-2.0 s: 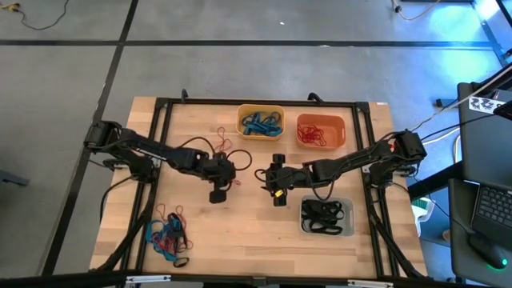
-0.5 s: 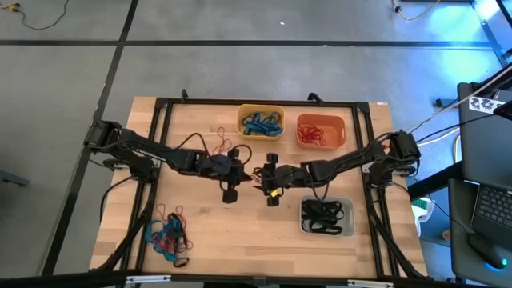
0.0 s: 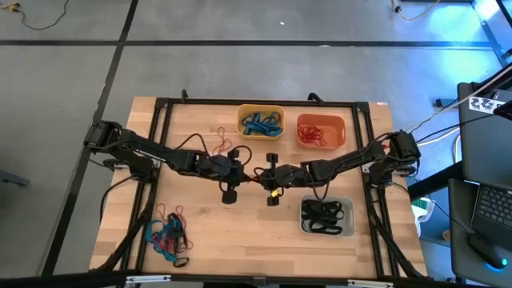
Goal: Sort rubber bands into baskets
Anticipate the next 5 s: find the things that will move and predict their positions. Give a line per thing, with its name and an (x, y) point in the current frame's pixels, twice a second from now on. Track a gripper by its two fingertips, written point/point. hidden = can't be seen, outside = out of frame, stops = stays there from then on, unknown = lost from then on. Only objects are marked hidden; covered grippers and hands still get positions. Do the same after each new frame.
red rubber band: (254, 178) (257, 174) (273, 162) (302, 140) (312, 138) (313, 136) stops
robot's left gripper: (251, 181)/(251, 181) (252, 178)/(252, 183) (240, 173)/(240, 182) (240, 172)/(240, 180) (240, 172)/(241, 180) (241, 172)/(241, 180) (241, 172)/(241, 180) (236, 161)/(237, 169) (224, 150)/(228, 156) (217, 157)/(222, 162) (220, 159)/(224, 163)
robot's right gripper: (253, 179)/(253, 178) (256, 174)/(256, 174) (276, 157)/(276, 157) (307, 127)/(307, 127) (312, 128)/(313, 127) (314, 129)/(319, 123) (301, 132)/(308, 123) (282, 150)/(287, 139) (279, 151)/(283, 140) stops

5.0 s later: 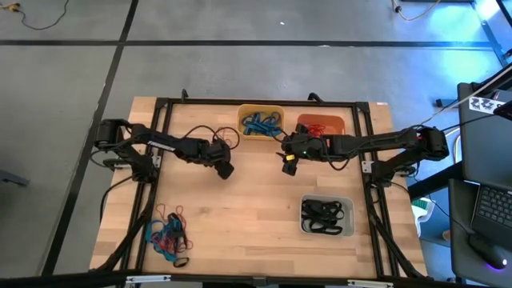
red rubber band: (225, 147) (228, 150) (233, 159) (243, 172) (247, 173) (249, 173) (255, 166) (274, 152) (300, 141) (311, 136) (311, 136)
robot's left gripper: (220, 159)/(224, 163) (223, 164)/(224, 164) (230, 168)/(230, 168) (242, 173)/(242, 173) (249, 171)/(249, 171) (252, 170)/(252, 171) (252, 168)/(252, 174) (236, 163)/(238, 171) (232, 160)/(234, 167) stops
robot's right gripper: (277, 153)/(281, 142) (277, 153)/(280, 142) (273, 160)/(275, 149) (263, 176)/(261, 165) (253, 178)/(251, 166) (252, 171)/(252, 170) (253, 167)/(253, 166) (274, 142)/(274, 142) (304, 121)/(304, 121) (310, 126)/(311, 125) (311, 131)/(316, 124)

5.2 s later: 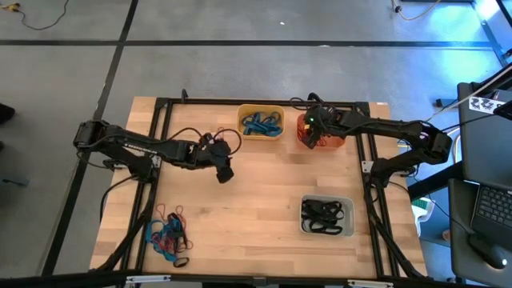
robot's left gripper: (228, 152)/(232, 159) (220, 145)/(225, 150) (218, 146)/(222, 151) (221, 150)/(221, 150) (226, 158)/(226, 158) (229, 161)/(229, 161) (222, 142)/(225, 147) (217, 141)/(222, 147) (220, 146)/(221, 148) (223, 150)/(223, 151) (236, 156)/(236, 156)
robot's right gripper: (309, 131)/(316, 123) (309, 131)/(316, 122) (308, 131)/(316, 122) (303, 137)/(309, 127) (284, 151)/(287, 140) (274, 154)/(277, 142) (271, 152)/(273, 140) (268, 148)/(271, 135) (268, 148)/(271, 135) (269, 148)/(272, 136) (266, 156)/(268, 143)

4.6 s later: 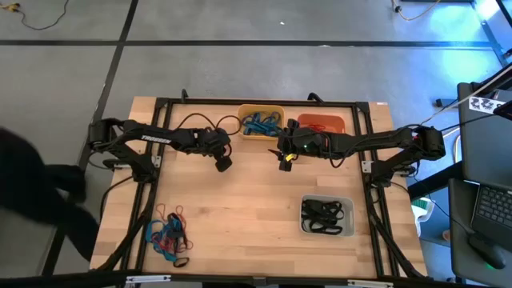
red rubber band: hidden hidden hidden (249, 163) (263, 152) (278, 140) (294, 133) (306, 133) stops
robot's left gripper: (226, 151)/(226, 151) (239, 158)/(239, 158) (249, 161)/(249, 161) (251, 164)/(251, 164) (251, 162)/(252, 165) (242, 160)/(243, 168) (240, 161)/(240, 169) (239, 161)/(240, 169) (237, 163)/(238, 171) (222, 184)/(221, 193) (194, 193)/(197, 200)
robot's right gripper: (269, 149)/(271, 136) (265, 158)/(266, 144) (257, 166)/(256, 153) (253, 167)/(252, 159) (253, 164)/(253, 163) (266, 148)/(266, 148) (299, 126)/(299, 125) (313, 122)/(313, 122) (311, 128)/(318, 121) (301, 136)/(306, 126) (287, 153)/(289, 140)

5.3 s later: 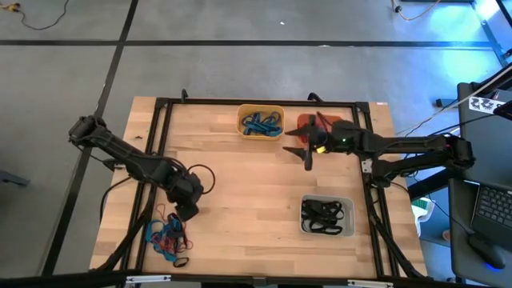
black rubber band: (177, 230) (177, 230) (177, 230) (178, 230) (191, 226) (224, 203) (240, 195) (251, 186) (255, 184) (256, 187) (261, 192)
robot's left gripper: (182, 203)/(186, 209) (169, 210)/(174, 216) (169, 217)/(173, 223) (175, 217)/(175, 217) (195, 207)/(195, 207) (223, 186)/(223, 187) (243, 186)/(243, 187) (254, 180)/(254, 181) (263, 176)/(263, 177) (265, 179)/(265, 180) (265, 179)/(265, 181)
robot's right gripper: (283, 148)/(285, 135) (282, 143)/(284, 129) (282, 143)/(284, 129) (282, 144)/(284, 130) (283, 152)/(284, 138) (283, 174)/(281, 159) (271, 191)/(266, 171) (265, 194)/(259, 175) (255, 197)/(249, 178) (254, 196)/(250, 186) (253, 191)/(252, 190)

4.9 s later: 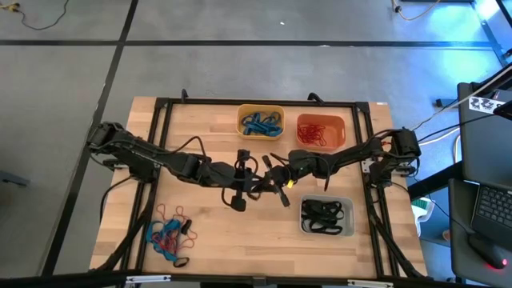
black rubber band: (256, 190) (279, 199) (301, 209) (316, 215) (320, 216) stops
robot's left gripper: (265, 179)/(265, 181) (255, 181)/(254, 192) (238, 189)/(237, 199) (237, 190)/(235, 201) (235, 190)/(234, 200) (234, 190)/(233, 200) (217, 195)/(217, 204) (193, 208)/(197, 215) (186, 218)/(191, 224) (184, 220)/(188, 225) (193, 229)/(193, 230)
robot's right gripper: (253, 192)/(252, 190) (260, 186)/(260, 186) (291, 193)/(290, 192) (317, 204)/(317, 203) (332, 211)/(333, 209) (326, 219)/(327, 211) (307, 206)/(306, 198) (298, 193)/(297, 183) stops

